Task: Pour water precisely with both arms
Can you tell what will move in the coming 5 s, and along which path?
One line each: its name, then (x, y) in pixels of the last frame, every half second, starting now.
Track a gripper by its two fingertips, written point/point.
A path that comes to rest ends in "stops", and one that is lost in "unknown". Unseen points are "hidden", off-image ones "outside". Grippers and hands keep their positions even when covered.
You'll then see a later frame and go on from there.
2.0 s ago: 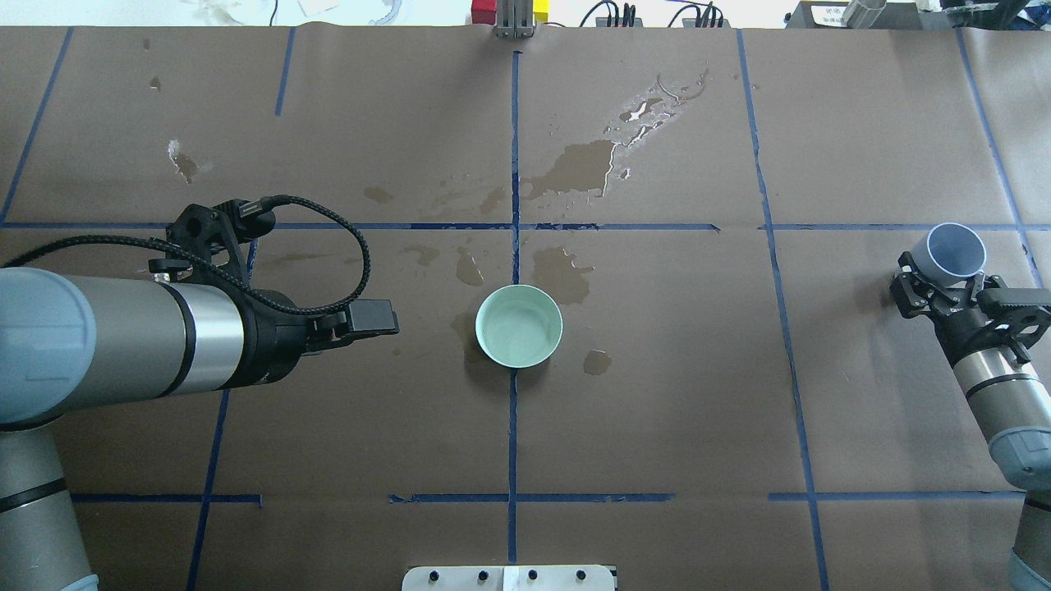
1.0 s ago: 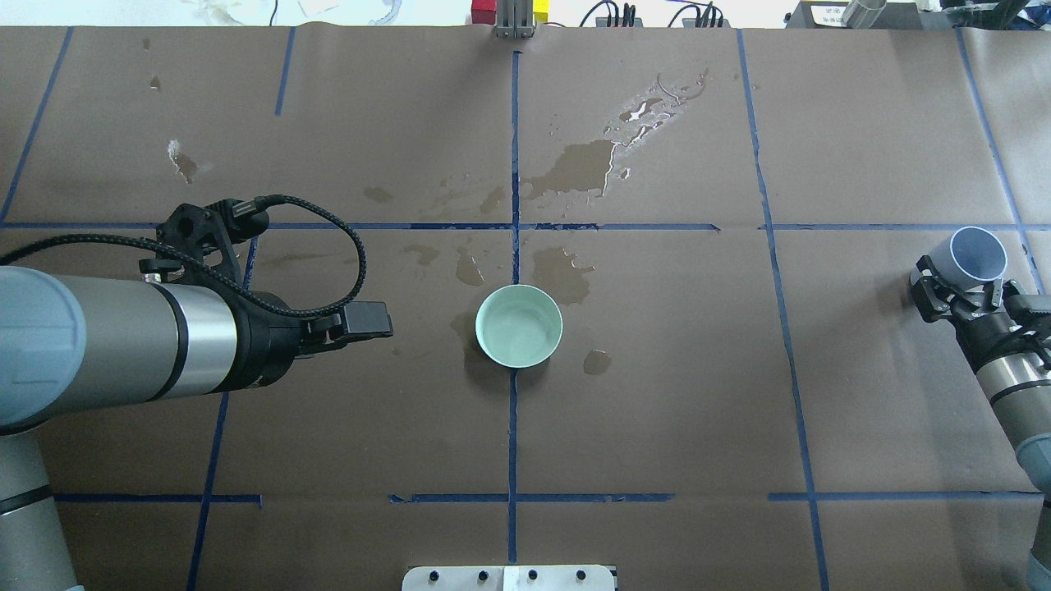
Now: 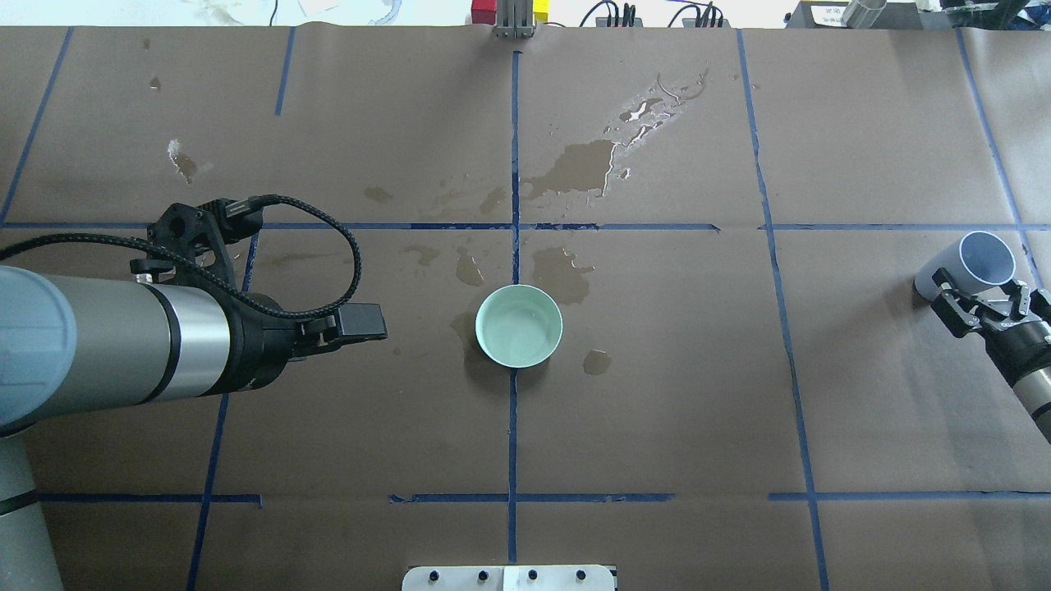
robot's left gripper: (307, 348)/(380, 328) (307, 349)/(380, 329) (307, 352)/(380, 332) (309, 358)/(381, 339) (358, 390)/(431, 376) (398, 393)/(469, 381) (417, 377)/(484, 365) (436, 353)/(500, 340) (450, 342)/(509, 328) (452, 348)/(510, 334) (454, 354)/(508, 340)
robot's right gripper: (936, 272)/(992, 271) (934, 283)/(988, 280) (941, 320)/(992, 312) (976, 350)/(1023, 340) (1027, 345)/outside (1046, 327)/outside outside outside outside outside outside

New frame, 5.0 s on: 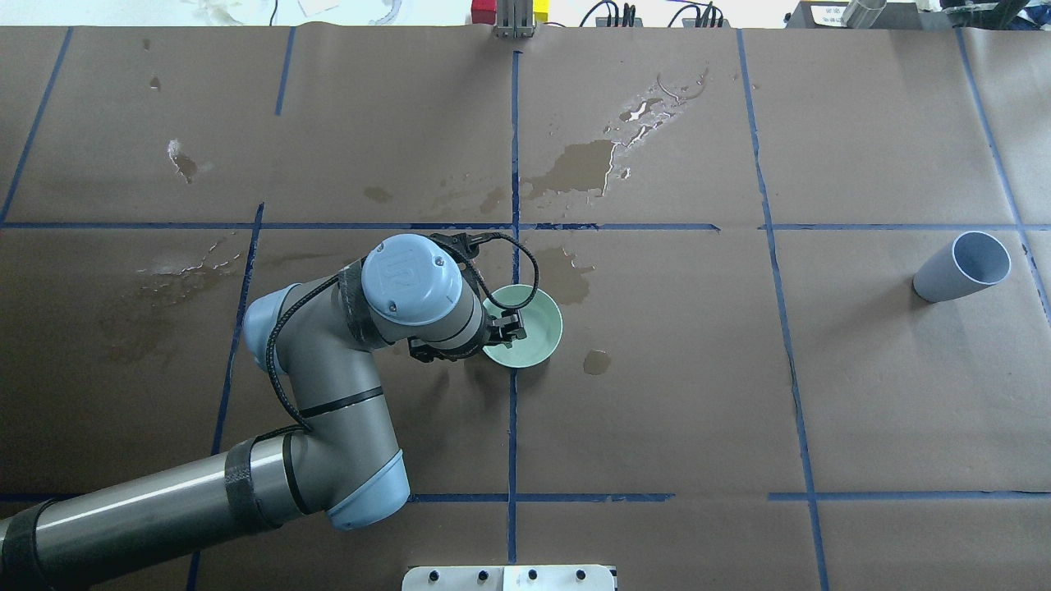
pale green bowl: (519, 325) (519, 328) (511, 321) (467, 302) (389, 301) (283, 304) (178, 306) (120, 314) (101, 320) (90, 322) (86, 325)
robot's left gripper: (455, 355)/(508, 342) (480, 358)/(496, 355) (477, 331)/(479, 331) (430, 318)/(432, 317) (357, 314)/(359, 313) (258, 313)/(260, 313) (147, 310)/(149, 310) (84, 317)/(85, 317) (73, 324)/(74, 324) (58, 325)/(60, 325) (47, 323)/(51, 323)

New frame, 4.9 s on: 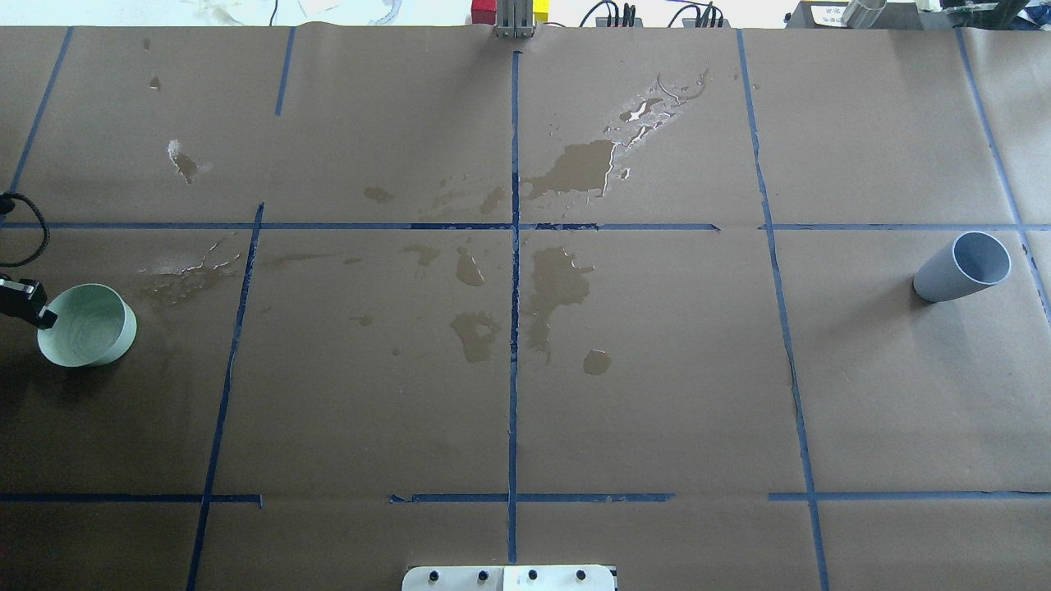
robot's left gripper: (51, 325)/(54, 325) (5, 298)/(36, 297) outside outside outside outside outside outside outside outside outside

